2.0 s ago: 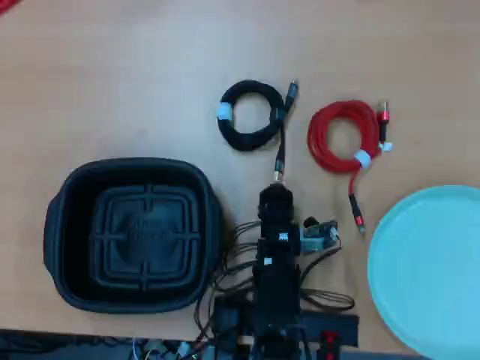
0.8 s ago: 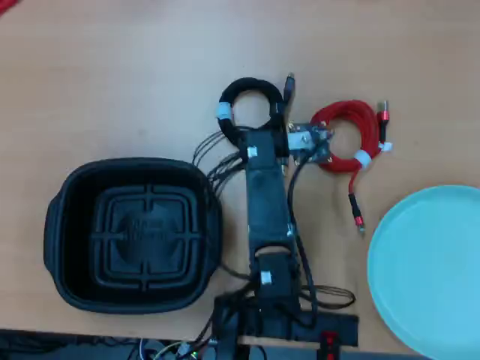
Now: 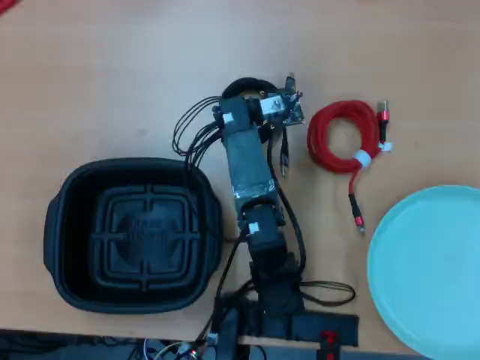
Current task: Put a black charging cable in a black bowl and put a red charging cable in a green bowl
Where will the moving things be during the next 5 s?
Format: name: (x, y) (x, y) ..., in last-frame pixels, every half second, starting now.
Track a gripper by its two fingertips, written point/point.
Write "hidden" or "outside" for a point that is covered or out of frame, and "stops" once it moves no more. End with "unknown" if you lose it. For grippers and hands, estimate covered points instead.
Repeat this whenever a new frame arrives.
black coiled charging cable: (256, 116) (256, 116) (256, 116) (253, 116) (250, 117) (245, 118) (240, 102) (206, 105) (141, 149) (107, 197) (115, 218)
black robot gripper: (241, 120)/(247, 148) (241, 124)/(247, 152) (241, 128)/(247, 151) (241, 132)/(246, 149) (241, 136)/(244, 147) (235, 134)/(239, 145) (225, 119)/(228, 130) (193, 128)/(199, 138) (144, 177)/(154, 186) (120, 223)/(133, 229) (123, 234)/(140, 240)

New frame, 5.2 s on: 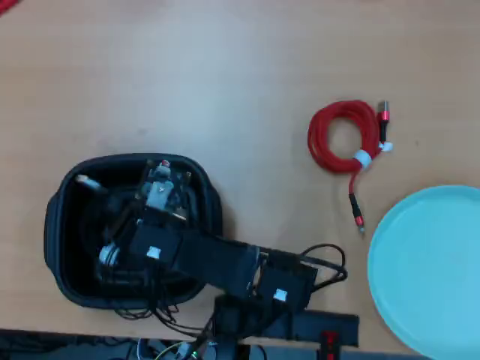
black coiled charging cable: (118, 226) (128, 234) (133, 237) stops
red coiled charging cable: (348, 142) (348, 142) (348, 142) (348, 142) (348, 142) (348, 143) (344, 145) (336, 146) (357, 145) (411, 178) (448, 219)
black robot gripper: (124, 238)/(143, 244) (151, 176)/(167, 191) (222, 146)/(228, 165) (323, 137)/(315, 157) (343, 133)/(331, 157) (337, 141)/(326, 164) (328, 148)/(320, 166) (321, 153)/(316, 165) (339, 152)/(333, 162) (386, 183)/(377, 191) (427, 223)/(416, 228)

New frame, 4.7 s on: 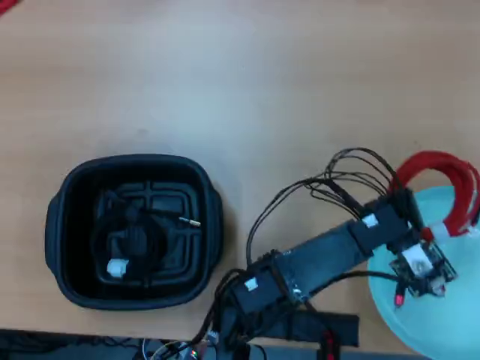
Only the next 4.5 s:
red coiled charging cable: (436, 201) (456, 232) (463, 246) (464, 248) stops
black robot gripper: (409, 204)/(398, 211) (440, 236)/(428, 240) (452, 251)/(440, 253) (457, 254)/(439, 256) (470, 239)/(451, 245) (468, 206)/(450, 216) (370, 129)/(362, 144) (332, 135)/(328, 144) (321, 150)/(318, 157) (318, 156)/(316, 162)

